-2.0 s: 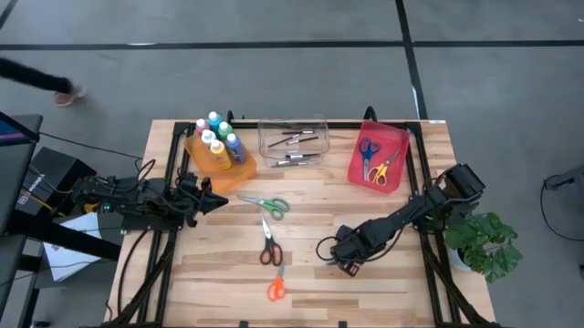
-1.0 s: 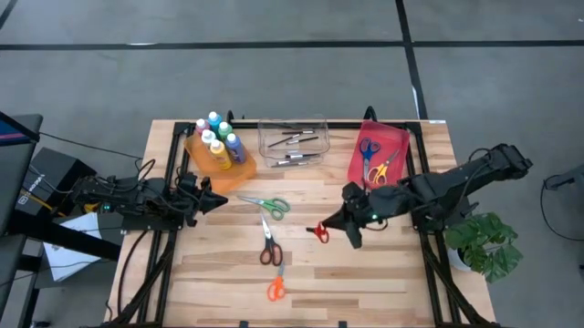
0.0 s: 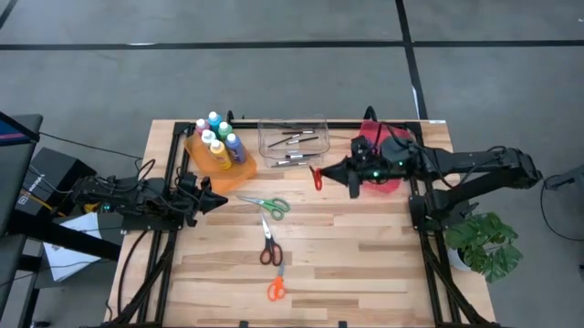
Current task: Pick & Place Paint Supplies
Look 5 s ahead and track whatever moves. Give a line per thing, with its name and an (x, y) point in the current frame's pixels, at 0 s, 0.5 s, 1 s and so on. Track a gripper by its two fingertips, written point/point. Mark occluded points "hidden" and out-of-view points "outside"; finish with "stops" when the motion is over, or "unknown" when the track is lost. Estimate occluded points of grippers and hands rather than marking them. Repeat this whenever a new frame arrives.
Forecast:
small red scissors: (316, 177) (325, 148) (356, 150) (373, 160) (375, 169) stops
robot's right gripper: (320, 172)/(320, 172) (332, 148)/(333, 148) (377, 155)/(378, 155) (390, 164)/(390, 164) (387, 172)/(388, 172) (383, 169)/(389, 168) (336, 153)/(345, 149) (286, 191)/(293, 182) (279, 204)/(284, 194) (284, 203)/(285, 201) (284, 202)/(284, 201)

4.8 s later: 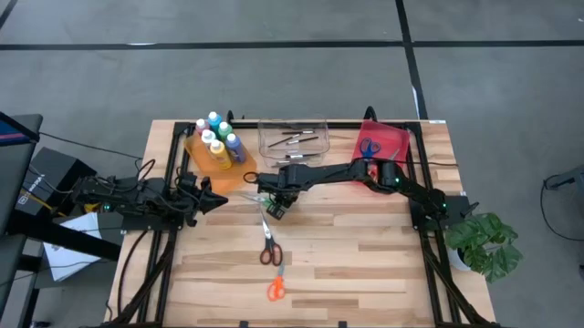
green scissors: (267, 203) (266, 196) (291, 182) (319, 167) (351, 150) (379, 130) (389, 115) (383, 143) hidden (377, 161) (377, 161)
robot's right gripper: (284, 204)/(285, 203) (287, 195)/(287, 195) (303, 182)/(304, 181) (337, 172)/(338, 171) (370, 158)/(370, 158) (388, 138)/(388, 137) (399, 136)/(400, 136) (391, 165)/(391, 166) (382, 172)/(384, 173) (379, 170)/(381, 171) (381, 170)/(386, 170)

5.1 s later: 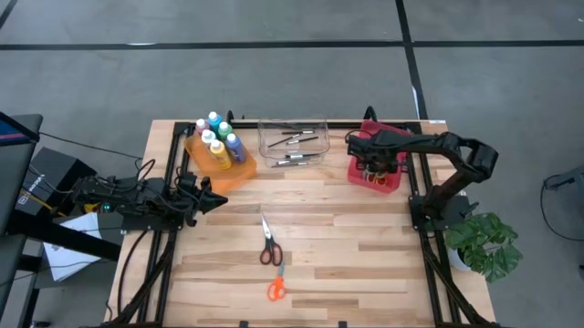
robot's right gripper: (380, 169)/(386, 170) (330, 162)/(341, 161) (286, 229)/(296, 222) (275, 253)/(284, 245) (278, 256)/(285, 250) (280, 251)/(281, 250) (277, 247)/(278, 246) (276, 244)/(276, 244) (273, 239)/(274, 239) (274, 243)/(280, 238) (270, 243)/(278, 238)

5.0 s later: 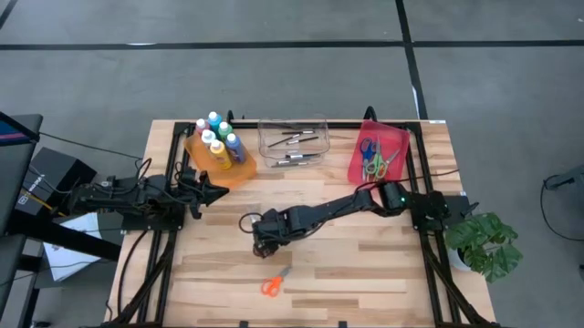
black and red scissors: (261, 239) (270, 240) (274, 242) (275, 241) (283, 233) (312, 207) (346, 178) (370, 162) (390, 150) (392, 159) (384, 157)
robot's right gripper: (270, 243)/(278, 238) (289, 242)/(294, 239) (298, 237)/(300, 235) (297, 232)/(298, 232) (306, 223)/(307, 223) (333, 212)/(334, 212) (371, 178)/(371, 178) (391, 156)/(392, 156) (401, 164)/(401, 164) (405, 179)/(406, 180) (401, 173)/(402, 173)

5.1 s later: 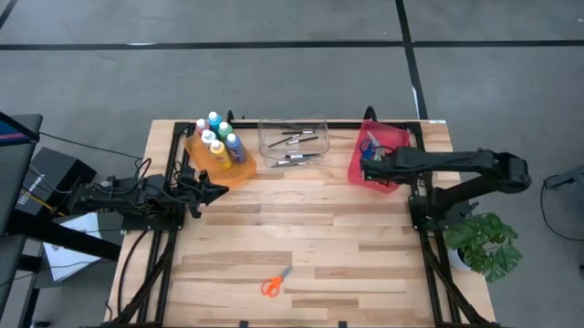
robot's right gripper: (399, 174)/(400, 174) (401, 172)/(402, 172) (398, 168)/(402, 169) (366, 164)/(378, 162) (293, 234)/(297, 224) (276, 289)/(277, 273) (265, 290)/(266, 272) (255, 290)/(255, 273) (248, 291)/(246, 272) (262, 304)/(259, 288) (274, 301)/(270, 286)

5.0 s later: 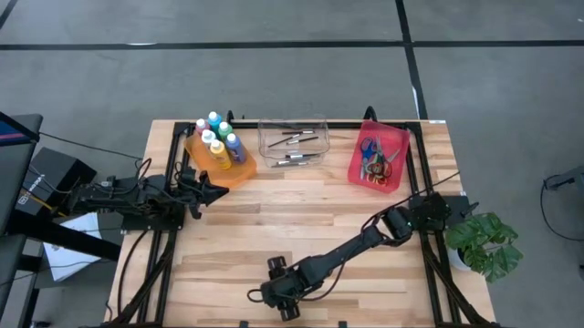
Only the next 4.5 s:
orange scissors: hidden hidden hidden (287, 275) (287, 275) (286, 275) (285, 273) (283, 264) (286, 246) (361, 282)
robot's right gripper: (274, 301)/(270, 286) (277, 290)/(276, 286) (276, 286)/(276, 286) (275, 277)/(275, 277) (301, 270)/(296, 256) (300, 272)/(296, 263) (299, 270)/(299, 268) (293, 268)/(293, 268) (289, 256)/(289, 256) (339, 290)/(339, 290)

